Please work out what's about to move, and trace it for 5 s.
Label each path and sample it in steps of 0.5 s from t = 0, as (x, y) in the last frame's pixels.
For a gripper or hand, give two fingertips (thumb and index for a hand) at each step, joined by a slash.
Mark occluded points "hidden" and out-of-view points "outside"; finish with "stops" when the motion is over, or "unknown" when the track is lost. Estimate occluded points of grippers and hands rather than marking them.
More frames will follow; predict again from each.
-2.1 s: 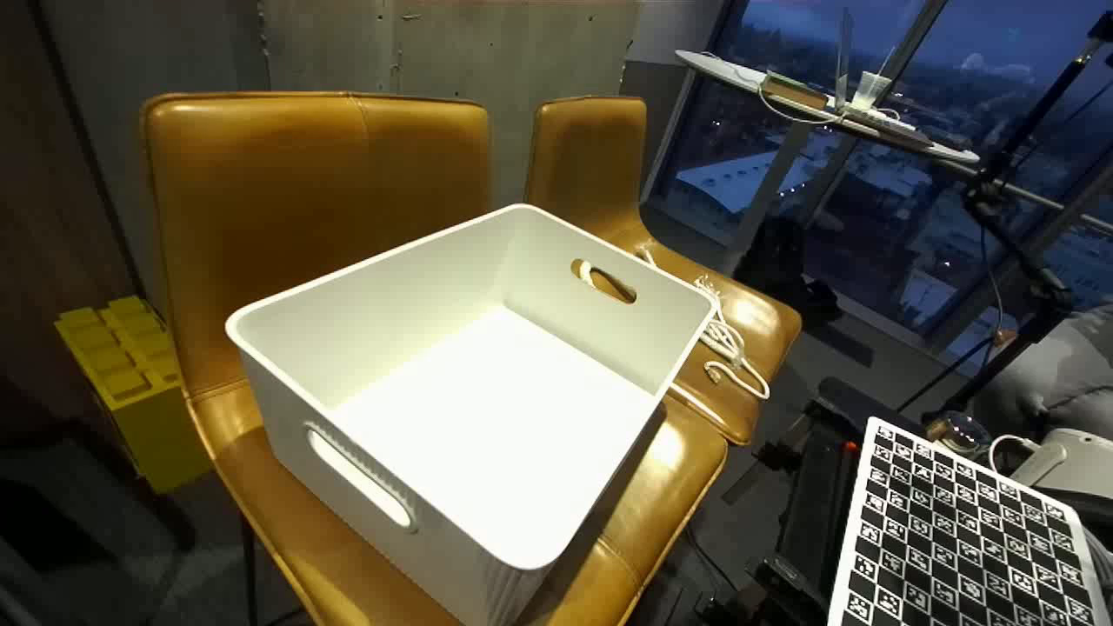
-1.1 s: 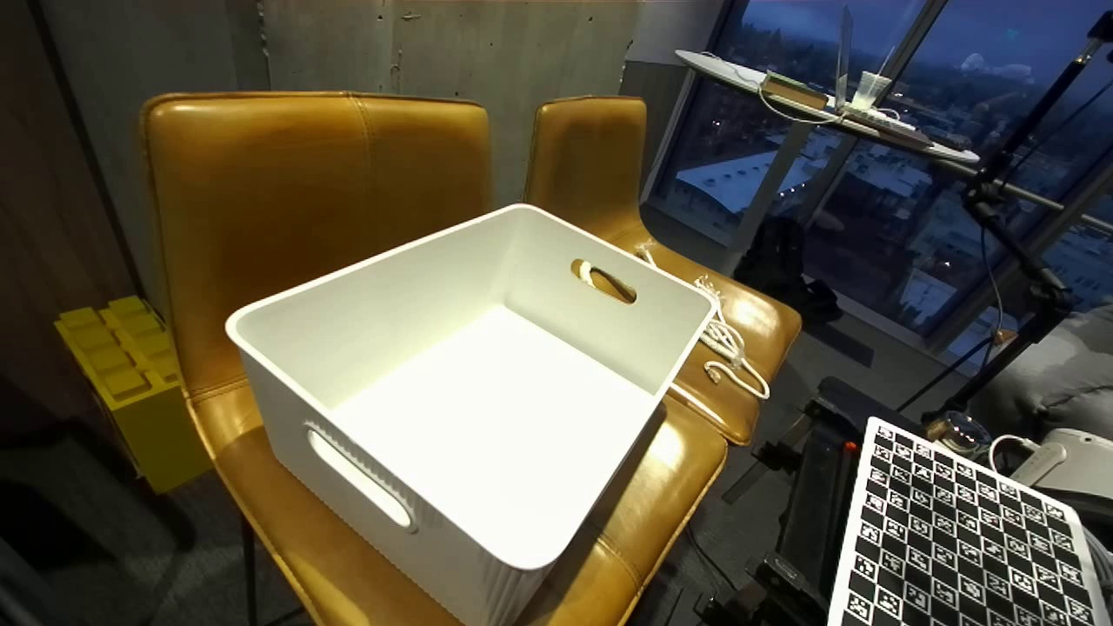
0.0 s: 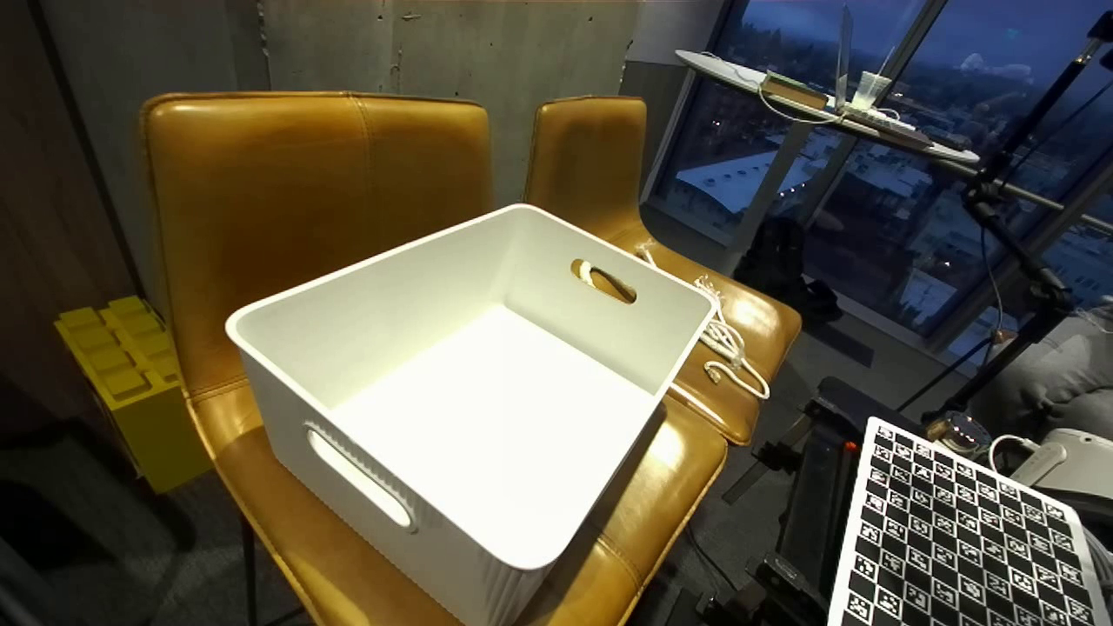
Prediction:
short thick white rope: (614, 283) (614, 283) (614, 283) (614, 283) (614, 283) (614, 283) (614, 283) (614, 283) (614, 283) (614, 283) (626, 256)
white VR controller: hidden hidden (1081, 249) (1043, 264) (1015, 278) (998, 288) (982, 299) (969, 311) (983, 304) (1002, 293) (1080, 254)
human hand: outside (1106, 244)/(1089, 254) (1077, 245)/(1048, 254) (1039, 259)/(1010, 269) (1012, 273)/(985, 283) (998, 283)/(966, 293) (982, 294)/(952, 305) (969, 306)/(938, 316) (983, 299)/(951, 309) (1002, 288)/(971, 296) (1078, 249)/(1045, 259)
gripper: outside (996, 86)/(1005, 108) (893, 129)/(896, 141) (796, 169)/(788, 183) (745, 192)/(730, 209) (709, 216)/(691, 234) (672, 239)/(652, 259) (647, 254)/(625, 275) (628, 270)/(608, 290) (618, 278)/(611, 286) (626, 226)/(623, 229)

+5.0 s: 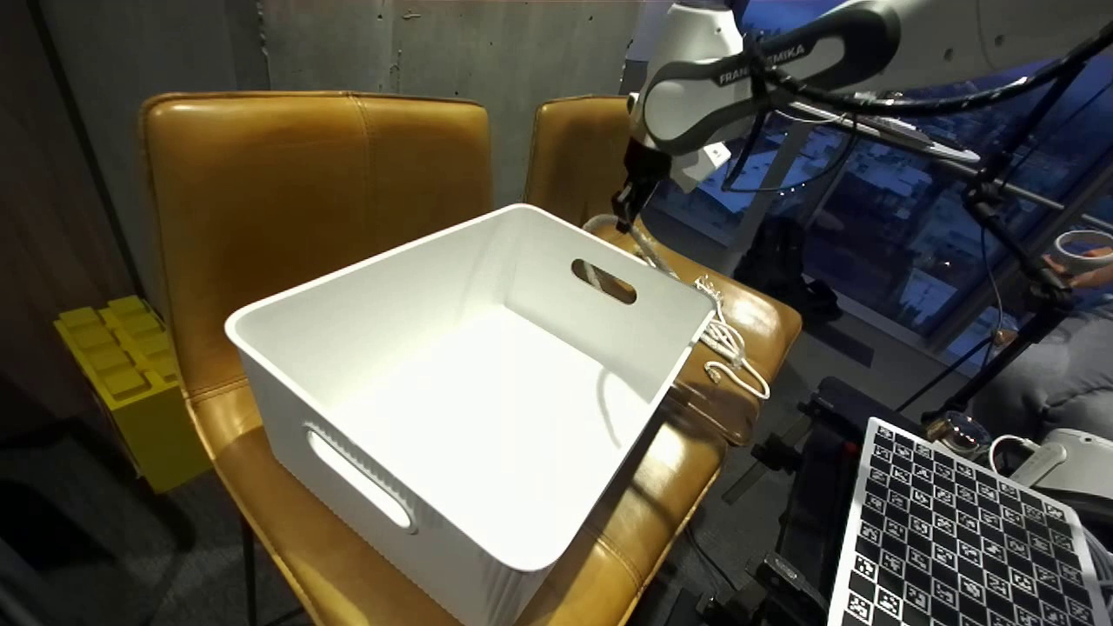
short thick white rope: (626, 256) (647, 212) (663, 148) (690, 93) (729, 50) (703, 46) (620, 95) (605, 189) (537, 382) (518, 388) (518, 388)
white VR controller: (1080, 254) hidden hidden hidden hidden hidden (1108, 225) (1101, 245) (1093, 244) (1058, 259) (1021, 279)
human hand: (1078, 249)/(1045, 259) outside outside outside outside outside (1102, 226)/(1069, 240) (1095, 248)/(1062, 260) (1088, 243)/(1057, 255) (1057, 253)/(1025, 264) (1021, 273)/(988, 284)
gripper: (626, 226)/(623, 229) (649, 166)/(646, 168) (668, 65)/(666, 67) outside outside outside outside (617, 15)/(615, 15) (641, 85)/(637, 94) (722, 111)/(720, 124) (711, 177)/(702, 194)

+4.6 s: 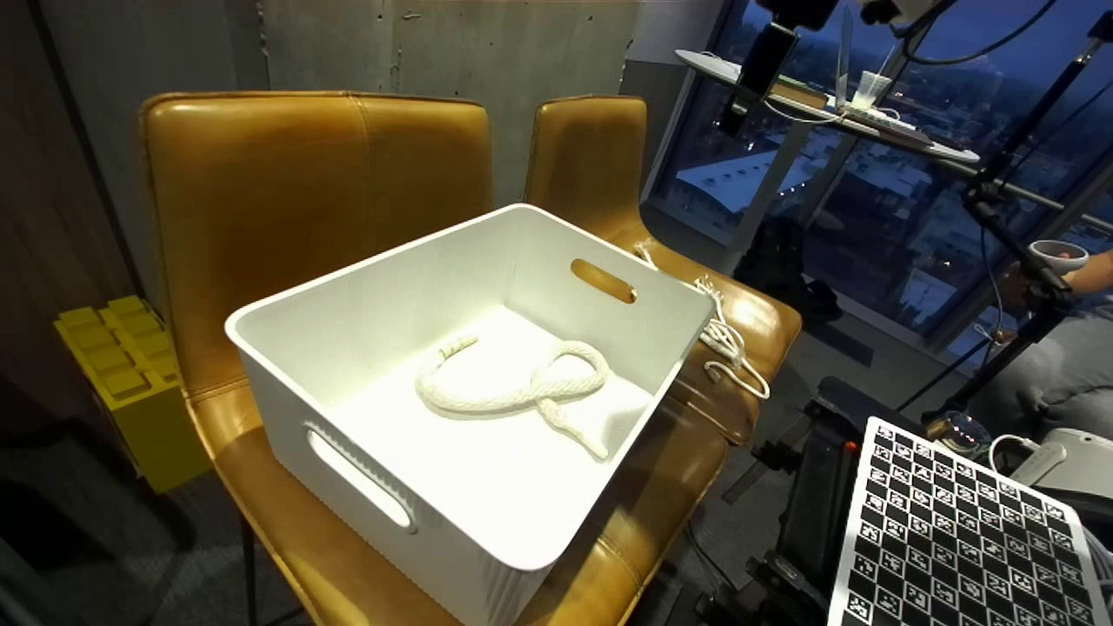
long braided white rope: (676, 315) (676, 315) (676, 315) (676, 315) (676, 315) (676, 315) (676, 307) (679, 257) (682, 191) (663, 133) (600, 90)
white VR controller: (1050, 263) (1014, 283) (985, 299) (971, 311) (977, 313) (995, 306) (1083, 271) hidden hidden hidden hidden
human hand: (1050, 257)/(1017, 268) (1014, 277)/(981, 288) (986, 295)/(954, 305) (972, 307)/(940, 317) (977, 308)/(946, 319) (997, 301)/(966, 315) (1082, 270)/(1055, 281) outside outside outside outside
gripper: (730, 122)/(727, 136) (700, 189)/(690, 208) (654, 238)/(639, 257) (613, 267)/(595, 287) (601, 292)/(586, 309) (604, 295)/(600, 300) (629, 273)/(627, 275) (649, 213)/(647, 215) (677, 118)/(675, 121) outside outside

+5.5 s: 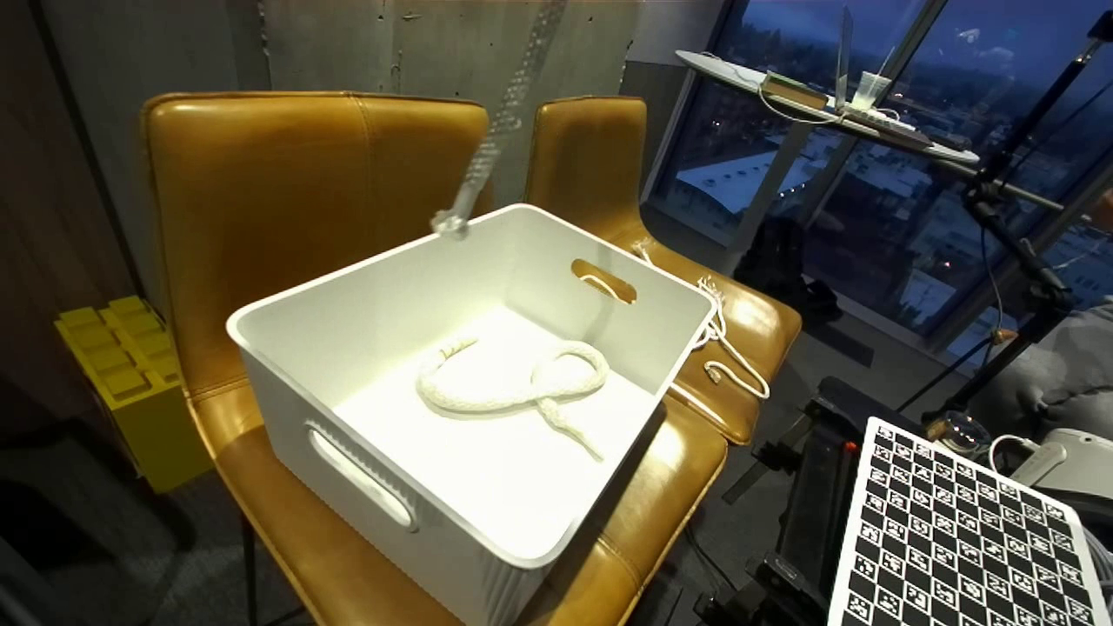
long braided white rope: (534, 43) (537, 147) (577, 188) (536, 256) (495, 324) (478, 352) stops
white VR controller: hidden hidden hidden hidden (1111, 249) (1097, 255) (1073, 267) (1050, 278) (1051, 280) (1024, 291) (1012, 301)
human hand: outside (1111, 239)/(1099, 251) (1106, 243)/(1078, 259) (1105, 246)/(1077, 261) (1105, 249)/(1075, 263) (1091, 256)/(1060, 269) (1069, 264)/(1036, 276) (1046, 273)/(1012, 284) (1047, 275)/(1014, 284) (1023, 286)/(992, 296) (1010, 296)/(977, 306)
gripper: outside outside outside (655, 44)/(652, 48) (644, 45)/(632, 61) (698, 108)/(685, 136) (765, 176)/(763, 193) (760, 215)/(751, 232) (751, 232)/(736, 250) (770, 234)/(753, 251) (750, 258)/(731, 275)

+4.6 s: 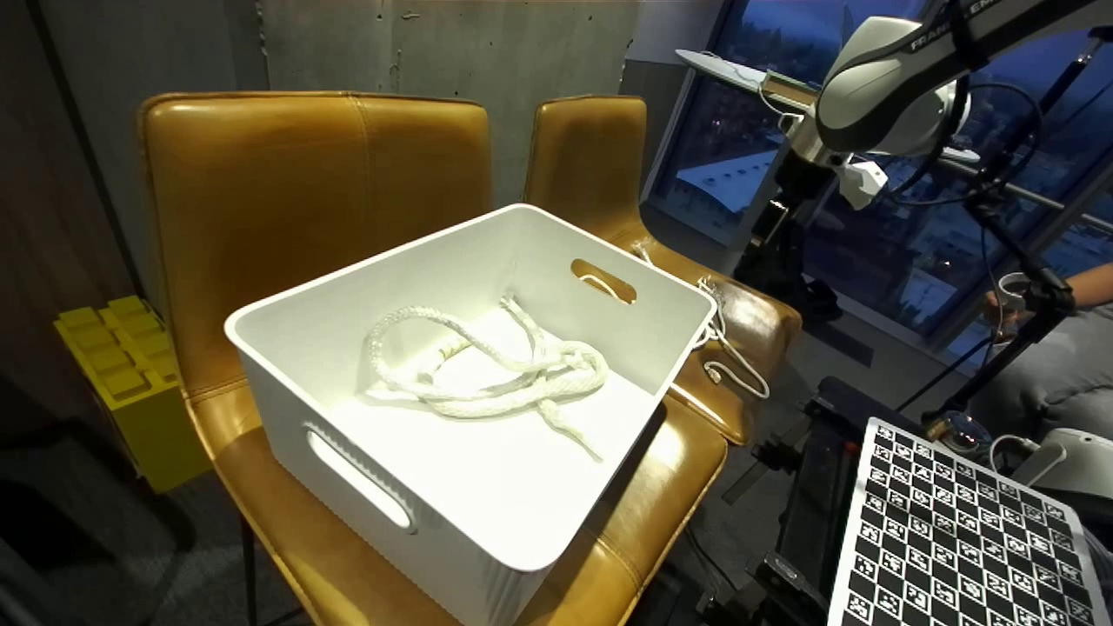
thin knotted white cord: (725, 336) (725, 336) (725, 336) (725, 336) (725, 335) (724, 330) (716, 296) (689, 181) (663, 81) (644, 77) (625, 89)
white VR controller: (1017, 294) (1009, 302) (998, 307) (997, 310) (1004, 310) (1033, 283) (1061, 254) (1087, 214) (1109, 183) (1108, 213) (1103, 240)
human hand: (1017, 289)/(986, 299) (1008, 297)/(975, 307) (998, 303)/(968, 313) (997, 307)/(968, 317) (1004, 306)/(974, 316) (1032, 279)/(1000, 289) (1058, 249)/(1026, 260) (1081, 210)/(1051, 224) (1101, 180)/(1073, 197) (1100, 212)/(1070, 227) (1097, 241)/(1065, 253)
gripper: (768, 238)/(751, 255) (747, 262)/(728, 280) (734, 276)/(713, 293) (717, 278)/(696, 295) (712, 280)/(703, 287) (707, 282)/(705, 284) (691, 249)/(688, 252) (679, 146)/(676, 148) outside outside outside

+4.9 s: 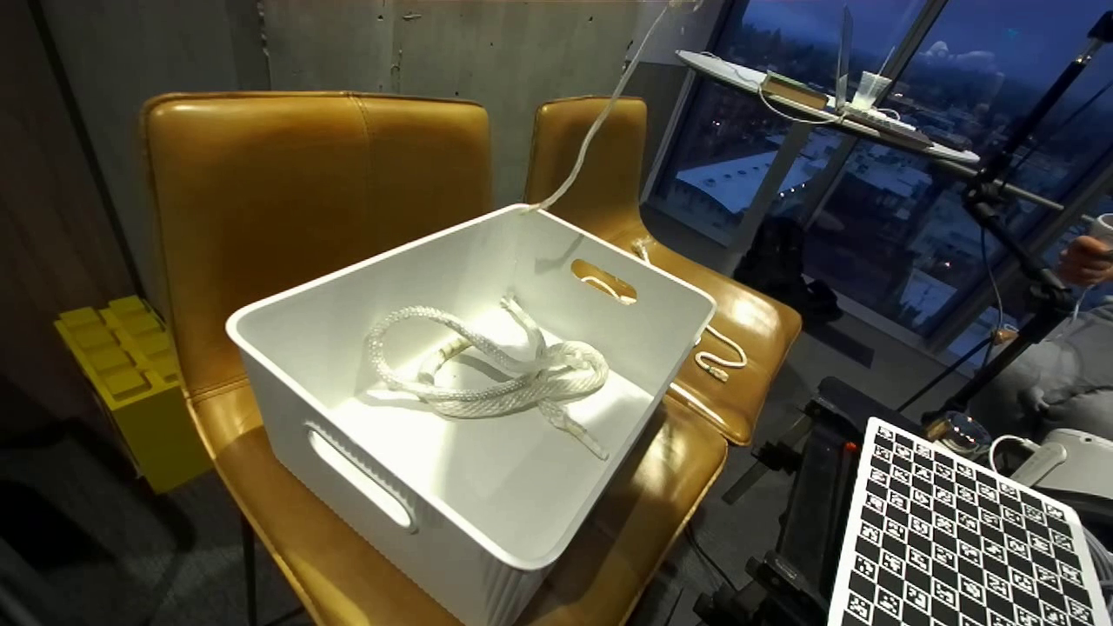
thin knotted white cord: (628, 73) (609, 193) (590, 312) (583, 360) stops
white VR controller: (1106, 238) (1085, 251) (1064, 263) (1040, 274) (1015, 284) (1000, 292) (991, 297) (983, 304) (977, 305) (973, 302) (969, 299)
human hand: (1099, 240)/(1068, 252) (1080, 249)/(1047, 261) (1061, 259)/(1027, 270) (1039, 269)/(1006, 279) (1015, 279)/(984, 290) (1000, 287)/(970, 298) (991, 293)/(962, 304) (983, 299)/(955, 311) (978, 300)/(949, 310) (975, 298)/(945, 308) (970, 296)/(941, 305)
gripper: outside (658, 70)/(650, 74) (698, 157)/(676, 173) (737, 192)/(714, 209) (730, 213)/(706, 230) (716, 240)/(691, 257) (710, 260)/(685, 278) (695, 265)/(669, 282) (679, 271)/(653, 288) (677, 269)/(651, 287) (682, 259)/(656, 276)

